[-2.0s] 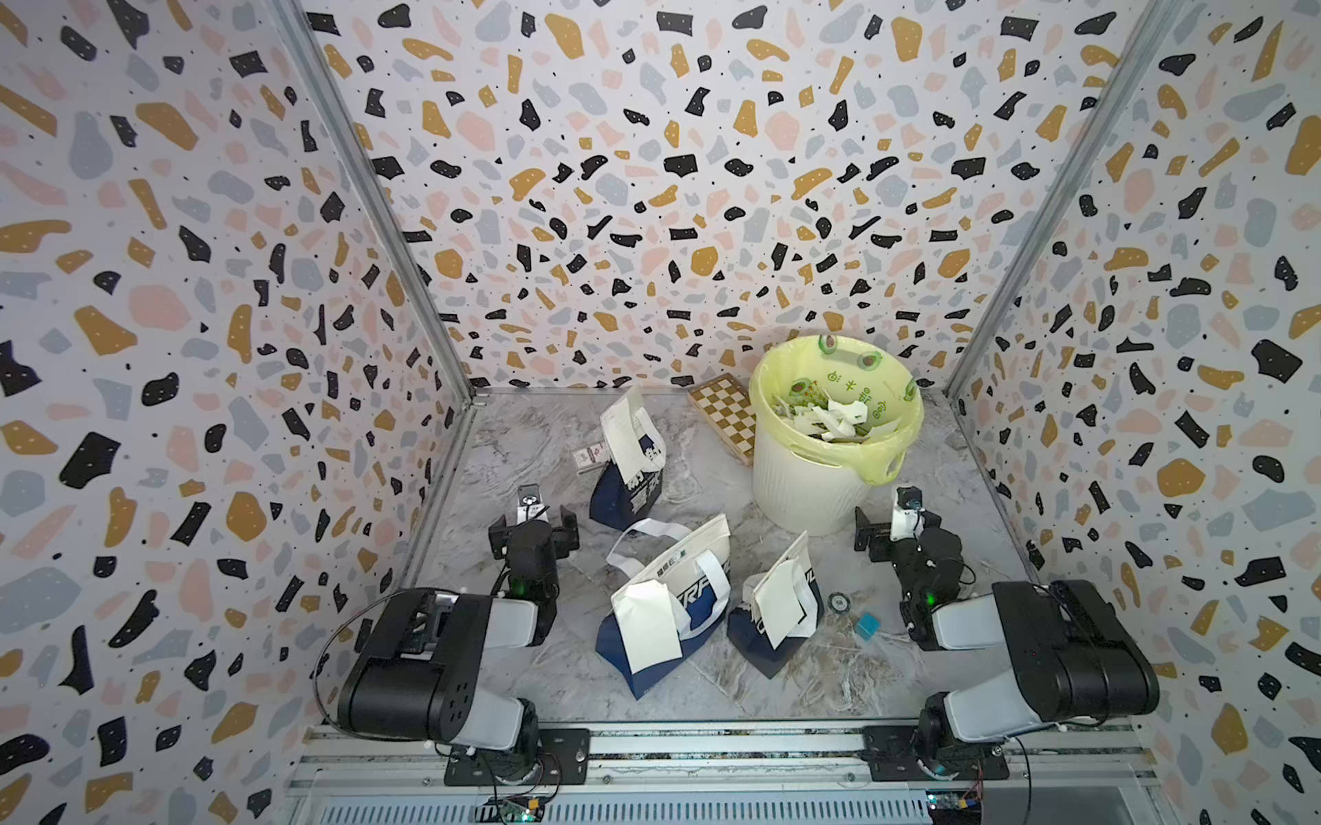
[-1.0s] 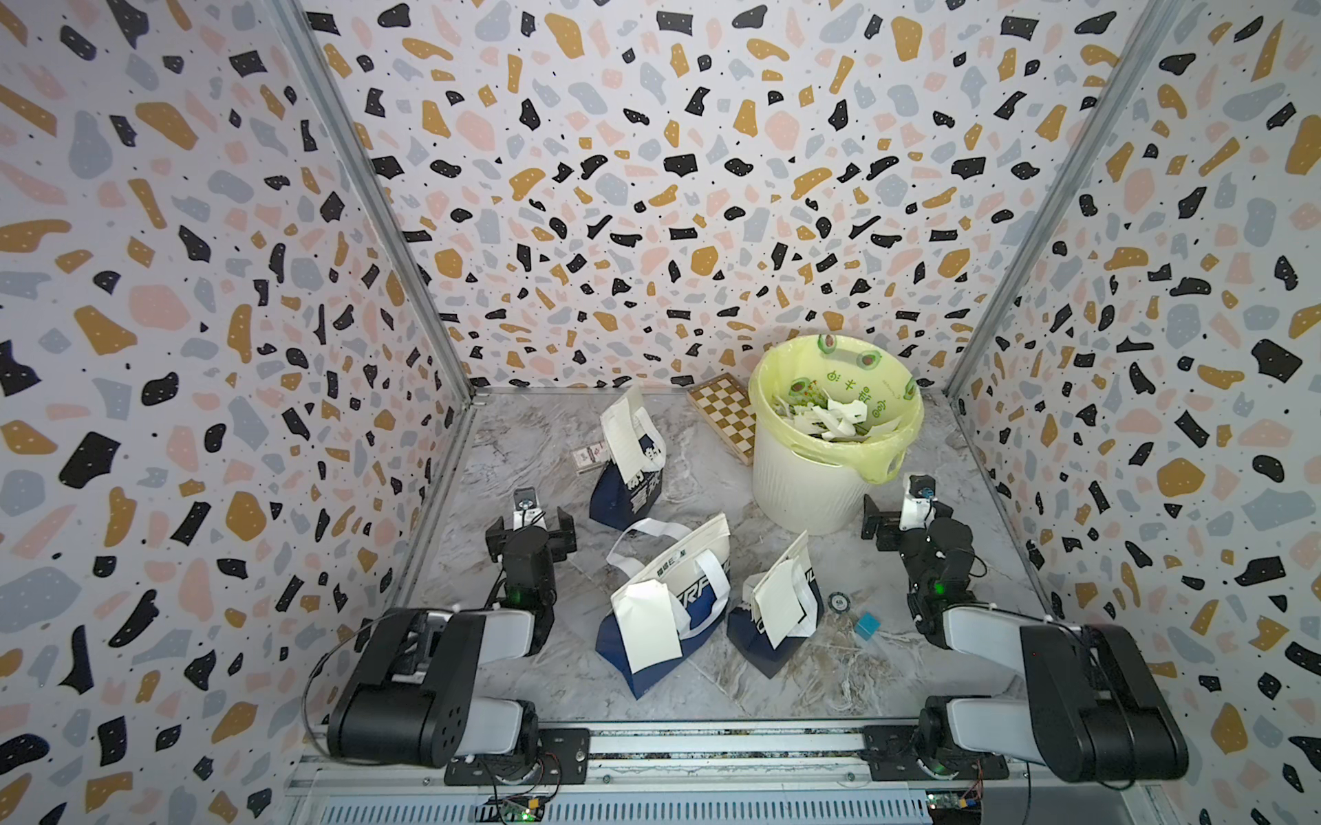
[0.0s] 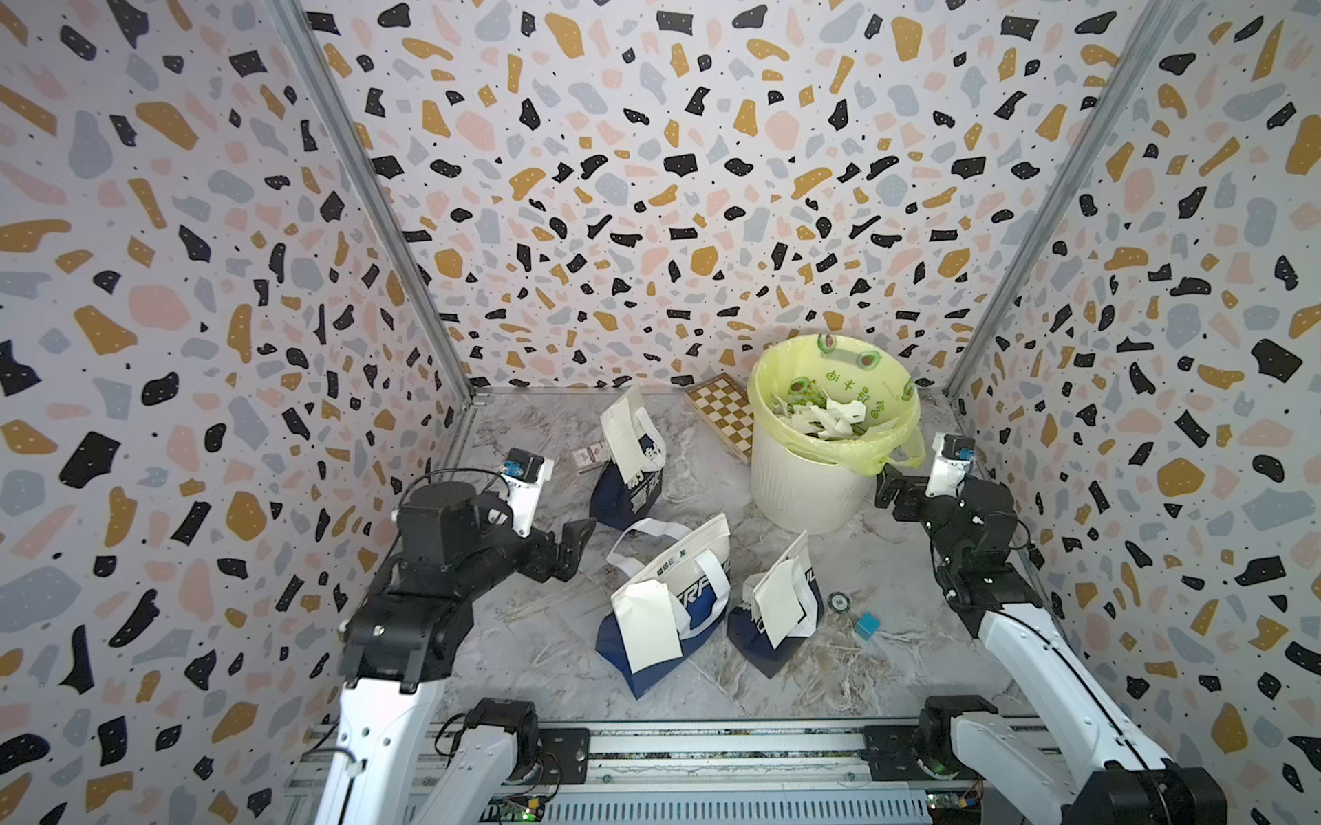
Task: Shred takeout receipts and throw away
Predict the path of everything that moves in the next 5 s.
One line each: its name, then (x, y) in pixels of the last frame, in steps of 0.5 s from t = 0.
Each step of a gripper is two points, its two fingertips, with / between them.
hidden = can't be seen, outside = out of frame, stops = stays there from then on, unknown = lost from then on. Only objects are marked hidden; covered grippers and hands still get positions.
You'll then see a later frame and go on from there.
blue and white lettered takeout bag: (667, 602) (667, 602) (667, 602) (663, 601) (666, 597) (672, 585) (671, 584) (668, 569) (671, 543) (674, 534) (677, 532)
white paper receipt: (646, 625) (646, 625) (646, 625) (641, 618) (636, 608) (643, 592) (642, 588) (634, 562) (631, 517) (630, 488) (629, 483)
robot's left gripper: (536, 499)/(592, 522) (577, 569)/(612, 605) (610, 562)/(629, 585) (626, 575)/(632, 585) (630, 573)/(631, 574) (640, 556)/(640, 557) (643, 552)/(644, 554) (621, 500)/(646, 552) (589, 503)/(630, 531) (588, 514)/(630, 550) (588, 492)/(629, 527)
robot's right gripper: (880, 463)/(934, 466) (884, 473)/(939, 477) (922, 503)/(977, 530) (954, 462)/(1016, 490) (865, 418)/(915, 396) (707, 536)/(708, 482) (694, 544)/(691, 523) (688, 536)/(688, 534) (687, 496)/(688, 495) (683, 487)/(684, 487) (686, 482)/(687, 482)

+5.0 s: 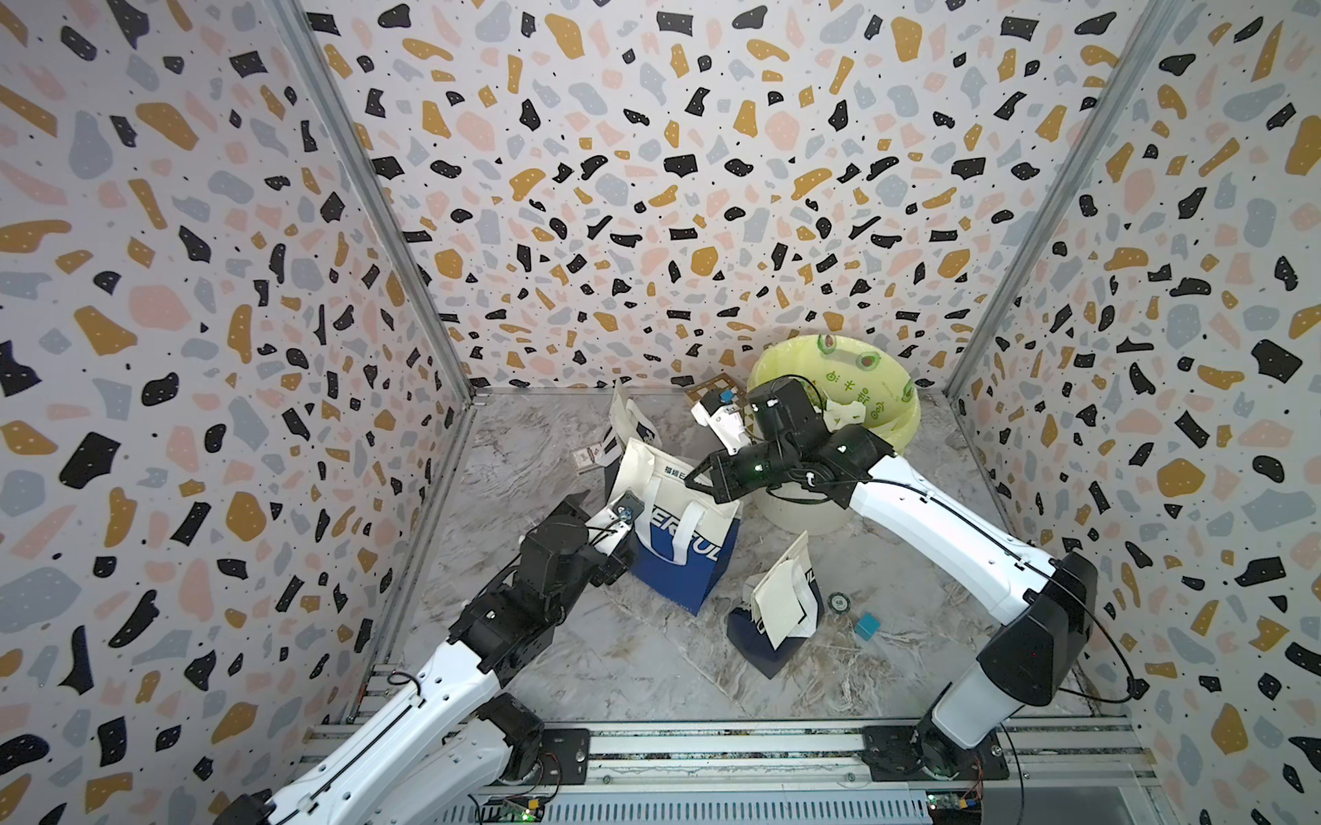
white paper receipt: (630, 483) (620, 491) (611, 495) (611, 489) (606, 464) (584, 466) (551, 443) (588, 411) (660, 410) (682, 428) (687, 433)
robot's left gripper: (588, 494)/(629, 530) (591, 478)/(628, 505) (607, 475)/(622, 486) (607, 475)/(608, 475) (590, 482)/(592, 482) (588, 479)/(590, 479) (558, 447)/(559, 447) (599, 418)/(601, 418) (679, 401)/(680, 402) (699, 425)/(700, 427) (704, 432)/(704, 433)
robot's right gripper: (686, 482)/(687, 482) (682, 486)/(683, 486) (682, 494)/(683, 493) (686, 492)/(687, 491) (696, 495)/(697, 494) (694, 497)/(695, 496) (663, 527)/(677, 508) (686, 485)/(710, 454) (740, 419)/(757, 386) (710, 416)/(714, 376) (694, 409)/(694, 408)

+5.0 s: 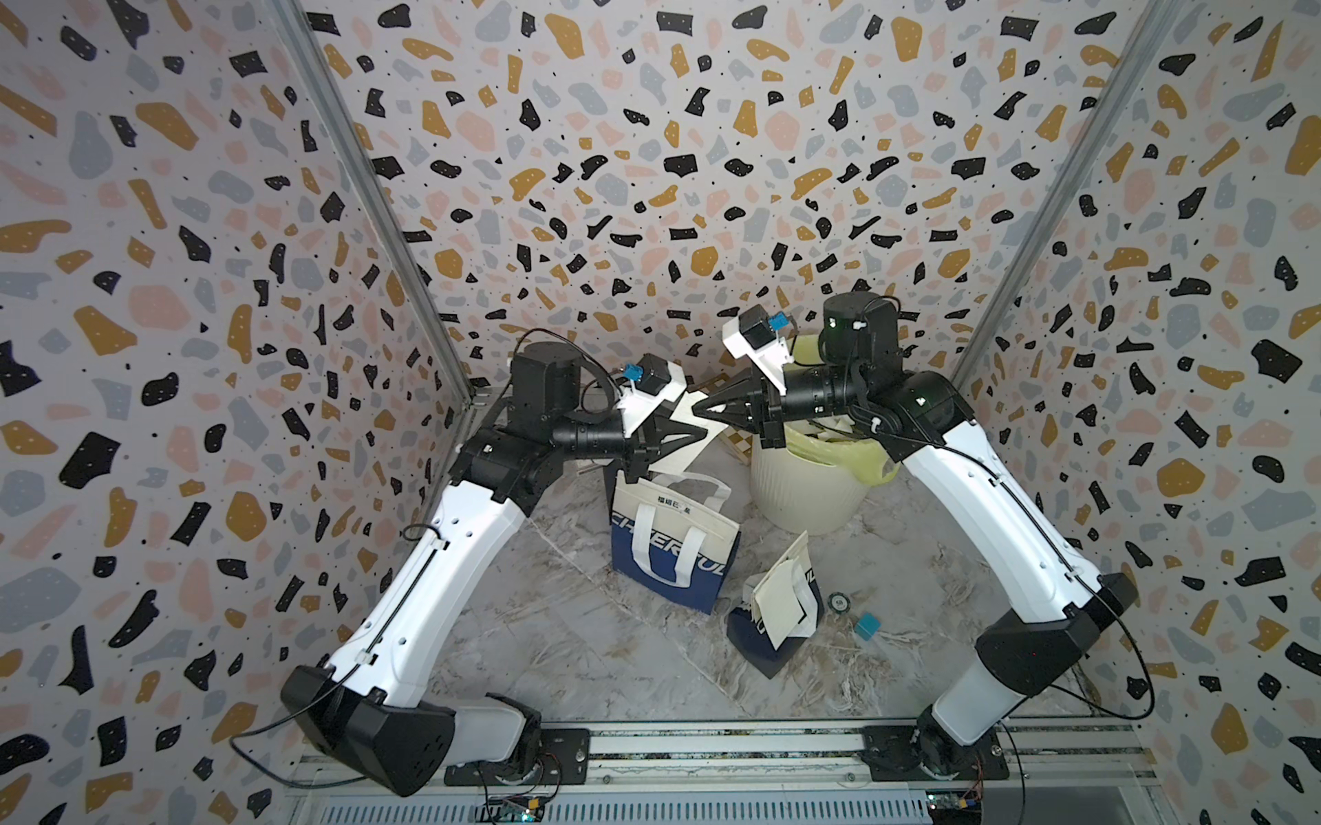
white paper receipt: (687, 433) (702, 427) (710, 420) (707, 424) (706, 446) (709, 477) (701, 484) (698, 495) (699, 486) (703, 461) (703, 439)
robot's left gripper: (704, 432)/(704, 433) (684, 415)/(697, 443) (694, 408)/(699, 420) (698, 411)/(699, 412) (693, 451)/(693, 452) (693, 480)/(693, 481) (697, 480)/(697, 482) (704, 479)/(704, 480) (708, 483)/(709, 483) (698, 460)/(698, 461) (696, 435)/(696, 436)
robot's right gripper: (694, 409)/(694, 408) (732, 393)/(732, 393) (731, 393)/(731, 393) (727, 407)/(731, 390) (738, 443)/(758, 392) (712, 476)/(719, 438) (707, 473)/(707, 470) (709, 488)/(709, 488) (698, 517)/(698, 517) (740, 458)/(740, 458) (820, 337)/(821, 337)

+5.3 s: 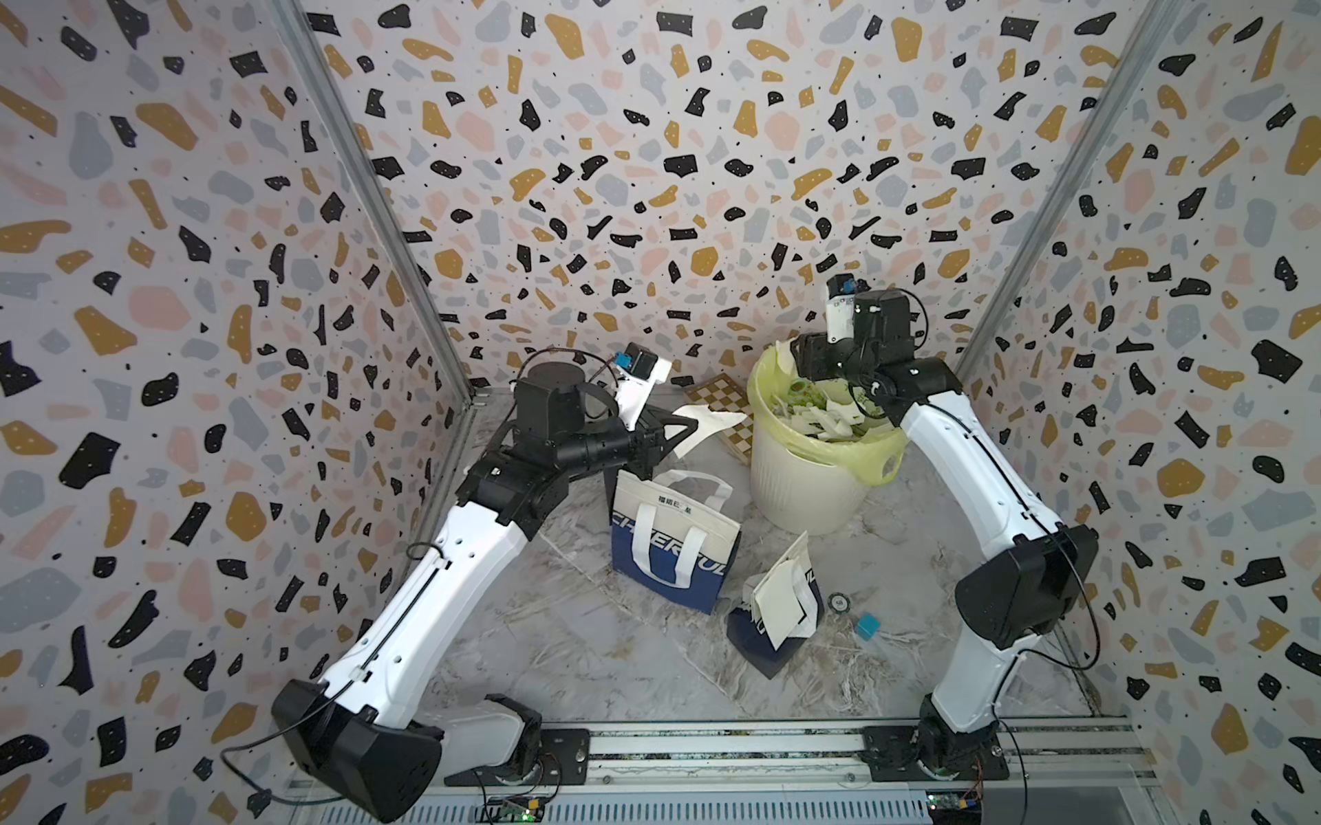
white paper receipt: (702, 427) (749, 387) (808, 360) (820, 360) (821, 369) (822, 371) (818, 366) (810, 373) (806, 375) (815, 381) (852, 361)
robot's left gripper: (696, 424)/(696, 425) (741, 386)/(741, 387) (809, 356)/(810, 356) (815, 362)/(816, 362) (822, 367)/(822, 367) (827, 372)/(828, 373) (817, 363)/(830, 371) (815, 350)/(822, 355) (819, 354)/(819, 354) (830, 329)/(831, 329) (820, 349)/(821, 349)
robot's right gripper: (792, 344)/(825, 340) (827, 357)/(859, 353) (846, 355)/(872, 356) (851, 352)/(870, 348) (833, 350)/(849, 333) (830, 362)/(838, 353) (833, 357)/(833, 356) (819, 364)/(819, 363) (814, 364)/(815, 364) (825, 361)/(825, 361) (878, 351)/(879, 350)

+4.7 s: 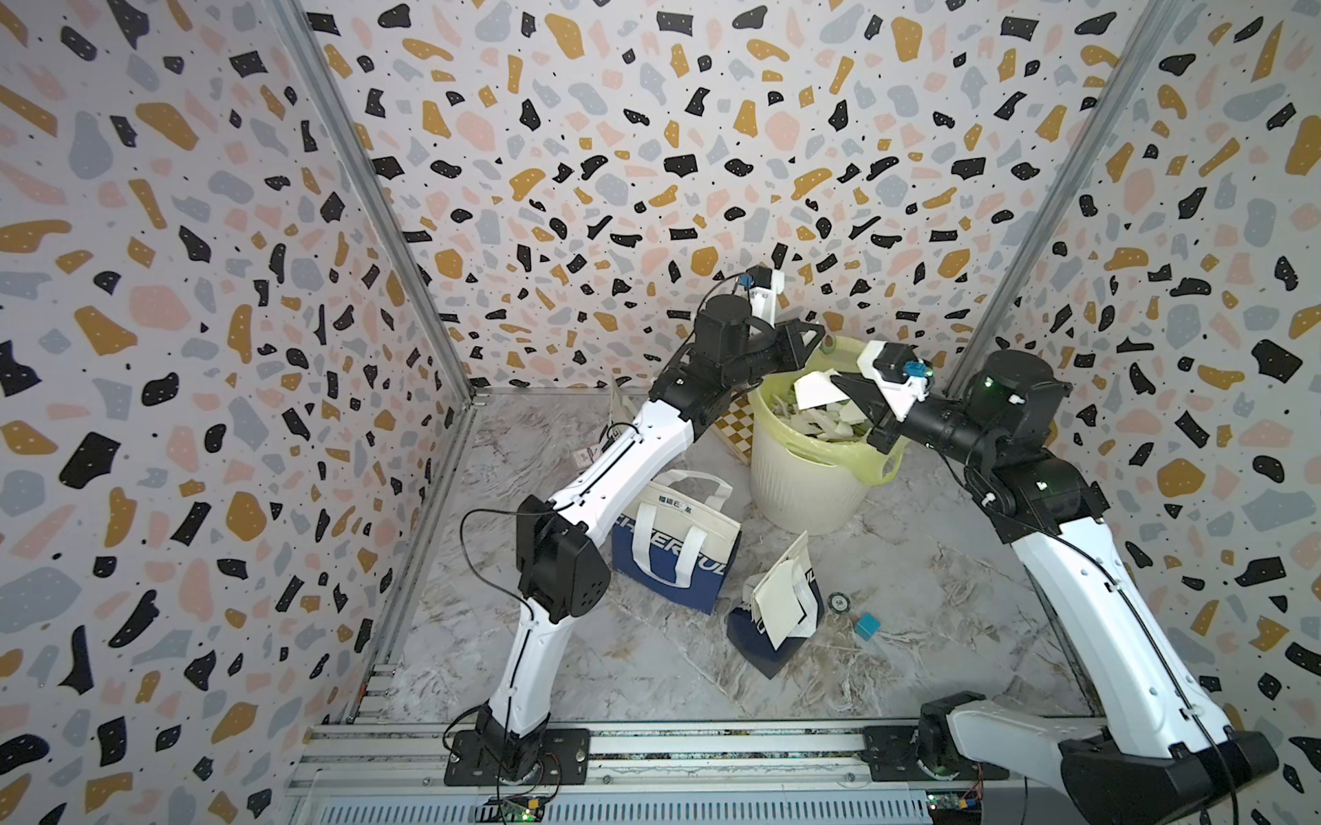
white paper receipt: (822, 388) (867, 351) (874, 351) (862, 343) (852, 357) (848, 355) (841, 361) (845, 368) (868, 380) (860, 405) (859, 406)
robot's left gripper: (826, 330)/(826, 330) (812, 341)/(852, 343) (823, 319)/(861, 337) (844, 343)/(868, 357) (828, 336)/(852, 342) (847, 336)/(847, 336) (852, 345)/(853, 345) (820, 359)/(826, 360) (811, 335)/(856, 348) (814, 353)/(851, 368) (815, 333)/(848, 333)
robot's right gripper: (834, 376)/(835, 375) (881, 341)/(882, 341) (898, 338)/(898, 338) (868, 339)/(868, 339) (865, 342)/(865, 342) (856, 343)/(857, 343) (852, 361)/(853, 361) (864, 347)/(864, 346) (868, 359)/(879, 358) (860, 370)/(899, 372) (851, 385)/(882, 369)

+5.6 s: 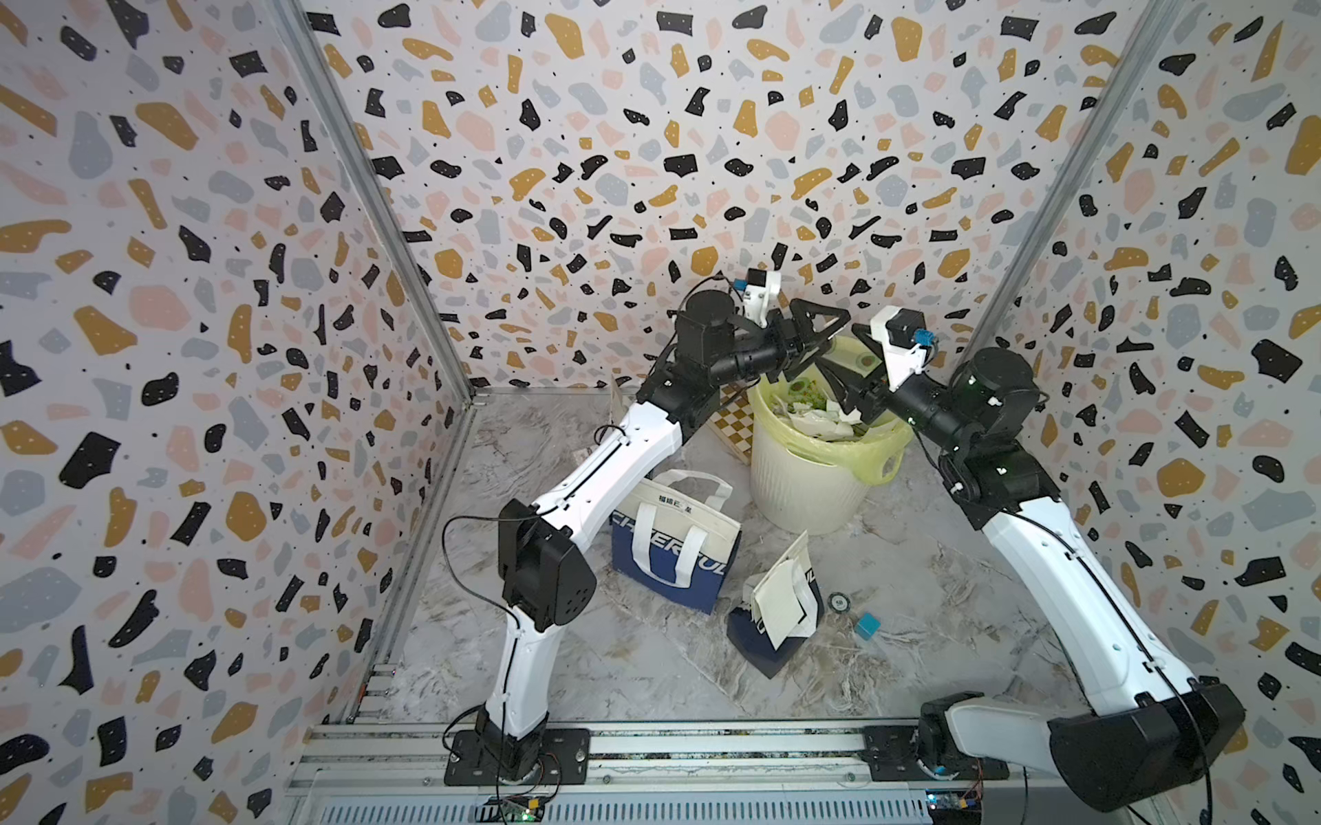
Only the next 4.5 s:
robot's left gripper: (832, 342)/(851, 317) (830, 349)/(849, 324) (808, 371)/(837, 355) (750, 390)/(785, 402) (723, 549)/(748, 582) (738, 583)/(750, 608) (752, 579)/(759, 594) (753, 588)/(756, 597) (748, 581)/(756, 601) (738, 578)/(750, 609)
robot's right gripper: (819, 358)/(853, 328) (841, 326)/(875, 310) (872, 330)/(908, 322) (849, 393)/(881, 377) (833, 494)/(854, 462) (802, 582)/(805, 552) (792, 589)/(792, 559) (783, 596)/(781, 574) (777, 593)/(777, 592) (777, 591)/(777, 590)

